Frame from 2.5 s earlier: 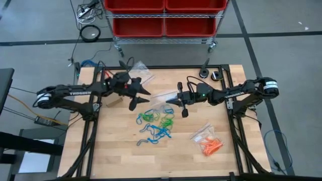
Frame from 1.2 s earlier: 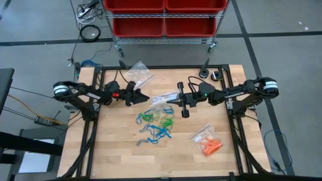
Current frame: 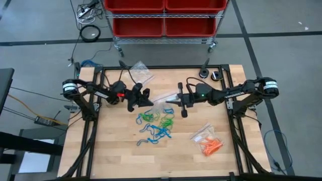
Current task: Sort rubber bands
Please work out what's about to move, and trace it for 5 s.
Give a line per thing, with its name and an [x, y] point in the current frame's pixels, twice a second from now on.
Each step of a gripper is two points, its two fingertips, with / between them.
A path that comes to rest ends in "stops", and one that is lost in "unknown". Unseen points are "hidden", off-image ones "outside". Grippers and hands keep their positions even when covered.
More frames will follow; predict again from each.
clear zip bag: [164, 102] [163, 106] [162, 103] [161, 103] [160, 105] [159, 108] stops
robot's right gripper: [166, 102]/[166, 102] [168, 106]/[167, 103] [172, 101]/[171, 97] [163, 102]/[162, 97] [157, 105]/[156, 102] stops

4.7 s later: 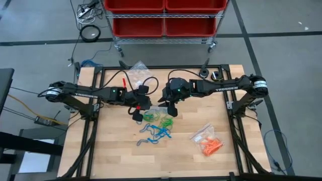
robot's right gripper: [159, 106]/[158, 103] [159, 105]/[159, 102] [159, 105]/[158, 102] [158, 105]/[158, 101] [158, 105]/[158, 101] [158, 107]/[158, 103] [159, 107]/[159, 104] [159, 107]/[159, 104] [161, 106]/[160, 103] [164, 110]/[163, 107] [169, 111]/[169, 109]

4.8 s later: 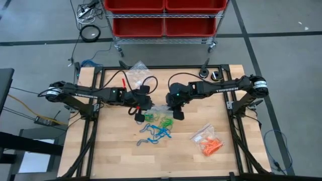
clear zip bag: [159, 112] [159, 114] [158, 113] [159, 108] [159, 107] [160, 107] [160, 107] [159, 106] [160, 108] [161, 110] [162, 112]
robot's left gripper: [154, 105]/[154, 105] [156, 108]/[156, 108] [154, 105]/[153, 108] [158, 93]/[157, 100] [163, 103]/[160, 110] [164, 102]/[162, 108] [162, 104]/[162, 104] [159, 107]/[159, 107] [161, 109]/[161, 109] [162, 111]/[162, 111] [163, 110]/[163, 110]
robot's right gripper: [168, 111]/[167, 108] [170, 110]/[170, 108] [170, 109]/[170, 109] [169, 104]/[169, 104] [167, 105]/[167, 105] [166, 103]/[166, 103] [165, 102]/[165, 102] [163, 97]/[163, 97] [164, 106]/[164, 102] [165, 105]/[165, 102] [166, 107]/[165, 105]

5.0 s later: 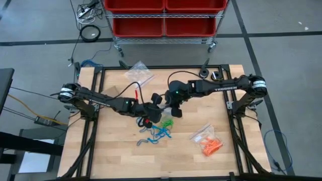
clear zip bag: [162, 112] [162, 105] [162, 99] [165, 94] [166, 90] [168, 88] [169, 90] [168, 92] [168, 93] [167, 94] [162, 104]
blue rubber band: [139, 119] [139, 119] [139, 119] [139, 119] [139, 119] [139, 119] [139, 119] [140, 119] [142, 118] [144, 117] [153, 108]
robot's left gripper: [163, 110]/[163, 110] [161, 113]/[161, 113] [163, 110]/[163, 112] [159, 95]/[160, 104] [145, 97]/[146, 105] [145, 107]/[146, 114] [140, 111]/[141, 117] [139, 114]/[140, 118] [142, 119]/[142, 120] [146, 118]/[146, 118] [155, 105]/[155, 105]
robot's right gripper: [166, 107]/[165, 105] [166, 95]/[166, 95] [164, 92]/[164, 92] [167, 89]/[167, 89] [172, 85]/[172, 85] [174, 83]/[174, 83] [174, 89]/[174, 89] [172, 91]/[172, 91] [172, 92]/[172, 92] [171, 94]/[171, 94] [165, 101]/[165, 101]

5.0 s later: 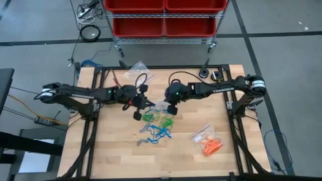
clear zip bag: [162, 104] [160, 106] [159, 106] [159, 106] [160, 101] [164, 89] [167, 93] [167, 96] [168, 99] [171, 106] [173, 108]
blue rubber band: [153, 108] [159, 107] [159, 107] [158, 107] [158, 103] [163, 91] [166, 95] [165, 98] [165, 100] [169, 107] [173, 108]
blue rubber band: [145, 128] [145, 128] [145, 128] [145, 128] [145, 128] [145, 128] [145, 128] [145, 128] [147, 128] [147, 123] [151, 117]
robot's left gripper: [155, 105]/[155, 105] [161, 106]/[161, 106] [162, 104]/[162, 105] [161, 96]/[161, 103] [154, 94]/[154, 102] [146, 108]/[145, 115] [142, 123]/[141, 130] [145, 128]/[144, 135] [145, 130]/[145, 130] [147, 123]/[147, 123] [150, 116]/[150, 116]
robot's right gripper: [165, 101]/[165, 101] [163, 102]/[163, 102] [162, 102]/[162, 102] [163, 100]/[163, 100] [164, 98]/[164, 98] [170, 87]/[170, 87] [171, 88]/[171, 88] [170, 92]/[170, 92] [169, 93]/[169, 93] [169, 94]/[169, 94] [186, 109]/[185, 109]

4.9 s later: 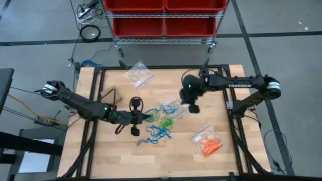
clear zip bag: [173, 108] [174, 108] [174, 108] [174, 107] [173, 106] [173, 105] [166, 105] [159, 103] stops
blue rubber band: [173, 108] [173, 108] [173, 108] [173, 107] [172, 107] [172, 106] [165, 105] [156, 103] hidden hidden hidden
blue rubber band: [150, 117] [151, 117] [151, 118] [152, 118] [152, 118] [152, 118] [153, 118] [156, 114] [159, 109] [161, 105] hidden
robot's left gripper: [150, 116]/[150, 116] [151, 116]/[151, 116] [151, 116]/[151, 116] [152, 116]/[152, 116] [152, 116]/[152, 116] [152, 116]/[152, 116] [153, 117]/[153, 117] [156, 111]/[156, 111] [161, 105]/[161, 105] [163, 103]/[163, 103] [158, 101]/[158, 101]
robot's right gripper: [182, 105]/[182, 105] [189, 109]/[188, 106] [189, 110]/[189, 106] [189, 112]/[188, 108] [190, 110]/[190, 106] [186, 103]/[186, 99] [175, 101]/[175, 100] [168, 100]/[168, 100] [162, 98]/[162, 98] stops

